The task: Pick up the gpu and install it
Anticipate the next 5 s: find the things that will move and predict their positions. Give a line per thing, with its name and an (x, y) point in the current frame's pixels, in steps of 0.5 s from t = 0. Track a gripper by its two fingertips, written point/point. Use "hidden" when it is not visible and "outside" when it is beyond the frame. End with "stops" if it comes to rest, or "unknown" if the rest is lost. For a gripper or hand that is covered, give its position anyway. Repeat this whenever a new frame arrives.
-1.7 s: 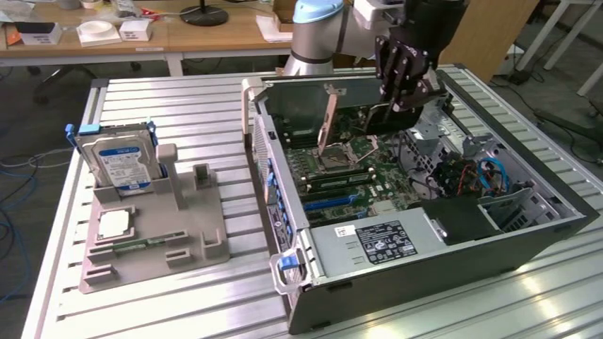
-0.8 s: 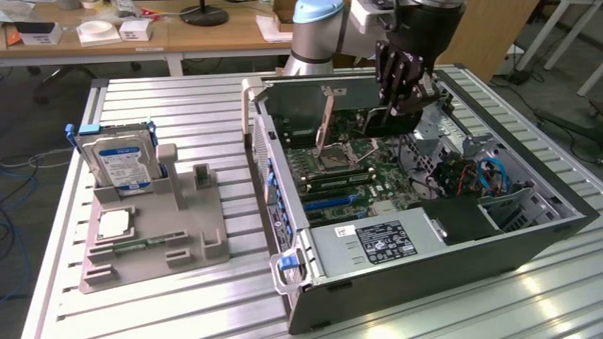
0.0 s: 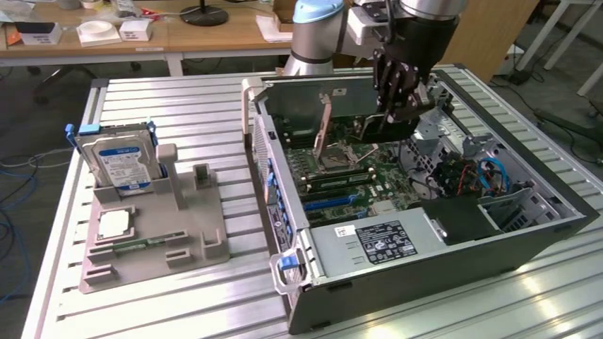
graphics card with metal bracket: (367, 129) (364, 132) (361, 136) (358, 138) (355, 140) (353, 143) (352, 146) (350, 149) (350, 151) (349, 153) (348, 156)
gripper: (380, 124)/(384, 132) (377, 128)/(381, 136) (374, 131)/(378, 138) (371, 132)/(375, 139) (367, 134)/(371, 141) (365, 137)/(369, 145) (364, 140)/(368, 148) (363, 144)/(366, 151) (362, 146)/(366, 153) stops

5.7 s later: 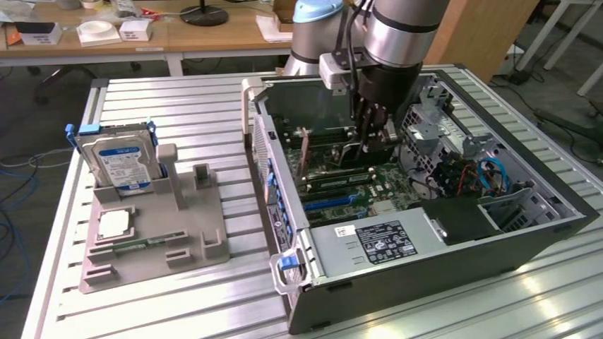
graphics card with metal bracket: (347, 157) (346, 159) (346, 160) (345, 162) (345, 164) (344, 167) (343, 169) (341, 172) (340, 175) stops
gripper: (358, 151)/(361, 159) (358, 153)/(362, 161) (358, 154)/(362, 162) (358, 156)/(362, 163) (357, 157)/(361, 165) (356, 159)/(360, 166) (356, 161)/(360, 169) (354, 164)/(358, 172) (352, 168)/(356, 175) (351, 170)/(354, 178) (348, 171)/(352, 179)

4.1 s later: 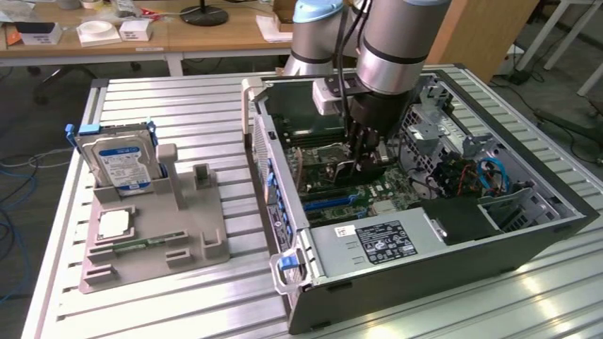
graphics card with metal bracket: (340, 175) (338, 176) (337, 178) (336, 179) (336, 180) (336, 182) stops
gripper: (352, 168)/(356, 176) (350, 170)/(354, 178) (348, 171)/(352, 179) (348, 173)/(351, 181) (348, 175)/(352, 183) (348, 176)/(351, 184) (346, 177)/(350, 184) (346, 178)/(349, 186) stops

